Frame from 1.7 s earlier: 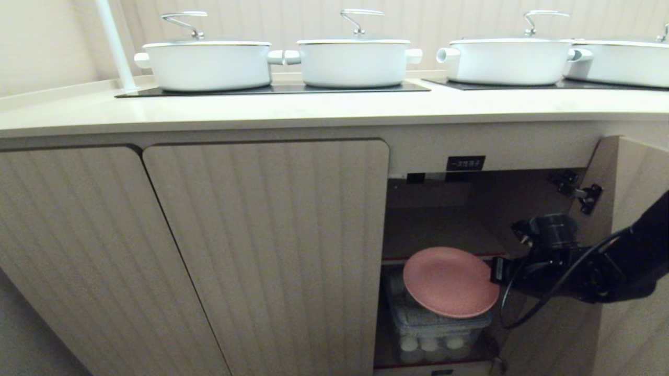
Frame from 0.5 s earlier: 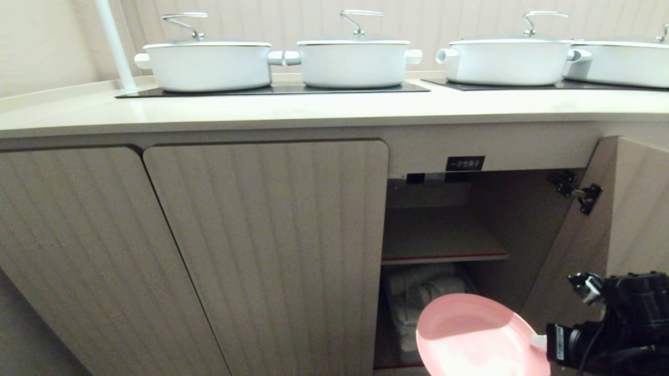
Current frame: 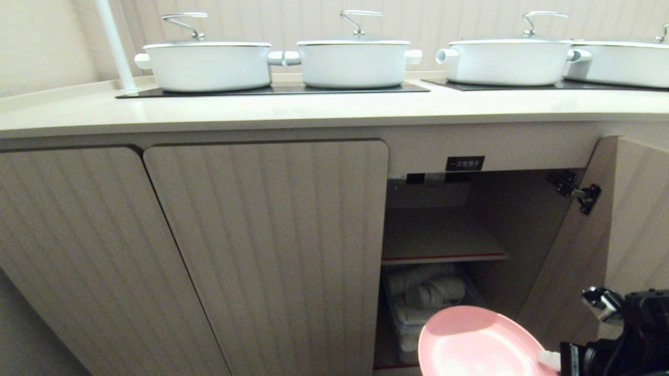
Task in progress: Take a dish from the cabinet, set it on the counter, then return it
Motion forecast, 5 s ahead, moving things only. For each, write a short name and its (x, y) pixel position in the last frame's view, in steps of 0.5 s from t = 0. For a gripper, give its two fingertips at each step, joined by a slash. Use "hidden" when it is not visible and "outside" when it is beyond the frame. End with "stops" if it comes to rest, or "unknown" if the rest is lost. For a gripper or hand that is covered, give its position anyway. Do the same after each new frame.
pink plate: (488, 363) (492, 370) (494, 373) (497, 375) (500, 375) (500, 375) (500, 375) stops
robot's right gripper: (542, 359)/(545, 360) (549, 368)/(552, 369) (554, 371)/(557, 371) (557, 375)/(560, 375) outside outside outside outside outside stops

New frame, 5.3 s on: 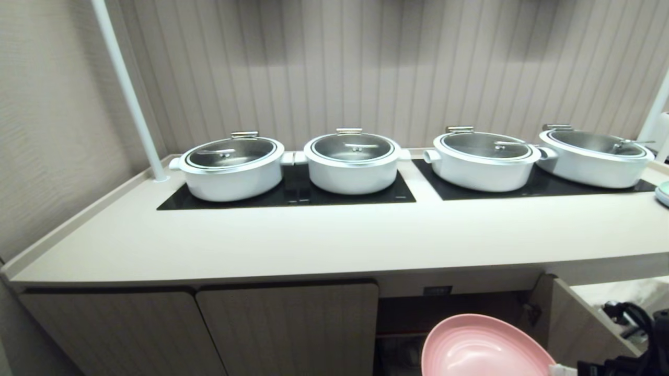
pink plate: (493, 374) (491, 375) (489, 374) (488, 375) (488, 375) (488, 375) (484, 362) (472, 338) (451, 307) (432, 278) (426, 271)
robot's right gripper: (553, 372)/(556, 373) (551, 372)/(554, 373) (548, 371)/(551, 372) (548, 372)/(551, 372) (548, 372)/(551, 373) (547, 372)/(550, 372) (542, 365)/(545, 365) (523, 331)/(526, 332) (496, 298)/(498, 299) (473, 276)/(476, 277) (460, 270)/(462, 270)

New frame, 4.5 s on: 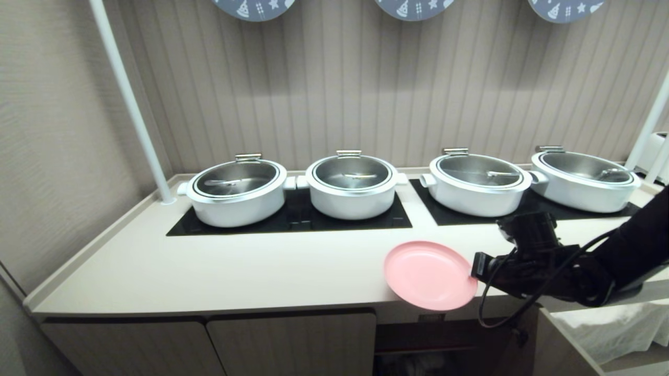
pink plate: (431, 276) (426, 271) (421, 266) stops
robot's right gripper: (472, 275)/(474, 276) (459, 269)/(461, 270) (457, 269)/(459, 270) (455, 268)/(457, 270) (457, 271)/(459, 272) (456, 270)/(458, 272) (447, 263)/(469, 275) (440, 256)/(471, 271) (439, 248)/(476, 258) (448, 247)/(475, 251) (465, 253)/(467, 253)

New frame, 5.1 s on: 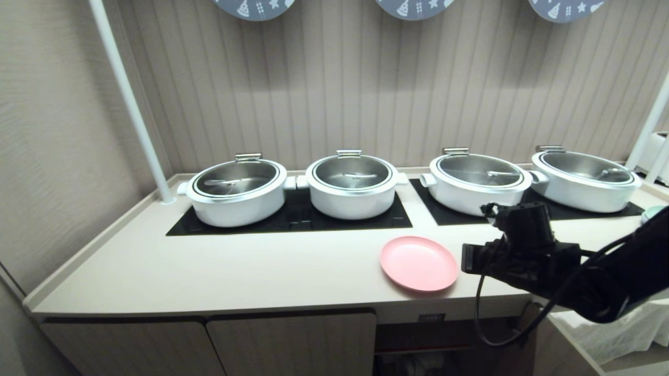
robot's right gripper: (468, 254)/(469, 254) (522, 277)/(524, 278) (638, 300)/(641, 301) outside outside outside outside outside outside outside outside

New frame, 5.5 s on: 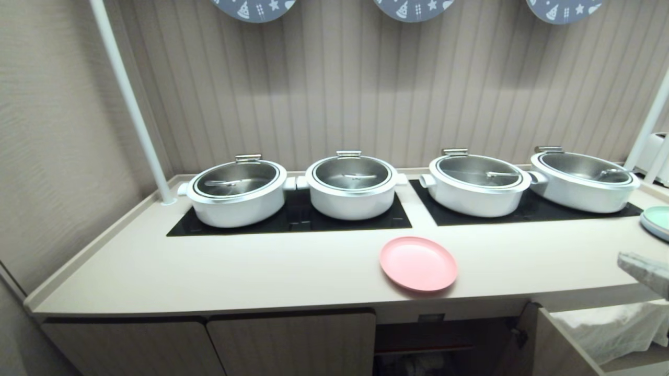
robot's right gripper: (616, 261)/(618, 261) (559, 240)/(560, 239) (509, 224)/(510, 224) (493, 232)/(494, 231) (481, 233)/(483, 233) (467, 234)/(469, 234) (454, 244)/(476, 242) (445, 251)/(476, 248) (440, 259)/(475, 256) (436, 262)/(472, 260) (431, 262)/(468, 262)

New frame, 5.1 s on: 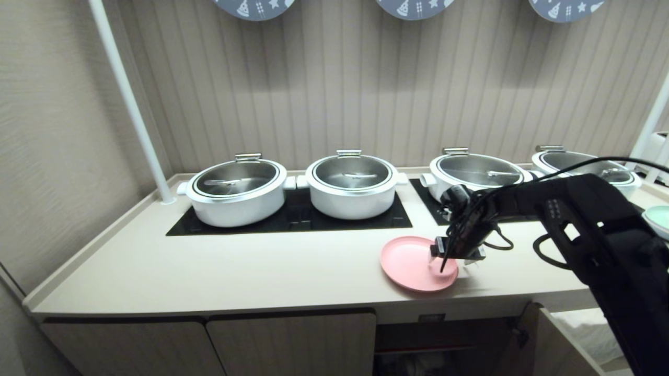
pink plate: (419, 263) (419, 263) (412, 261) (410, 261) (409, 260) (410, 254) (414, 245) (417, 242) (419, 248) (428, 262) (445, 285)
robot's right gripper: (431, 262)/(468, 262) (434, 263)/(464, 264) (444, 261)/(446, 261) (445, 261)/(447, 261) (445, 260)/(447, 260) (445, 252)/(448, 252) (451, 245)/(453, 246) (458, 239)/(460, 240) (461, 243)/(464, 244) (469, 258)/(472, 259) (487, 281)/(490, 282)

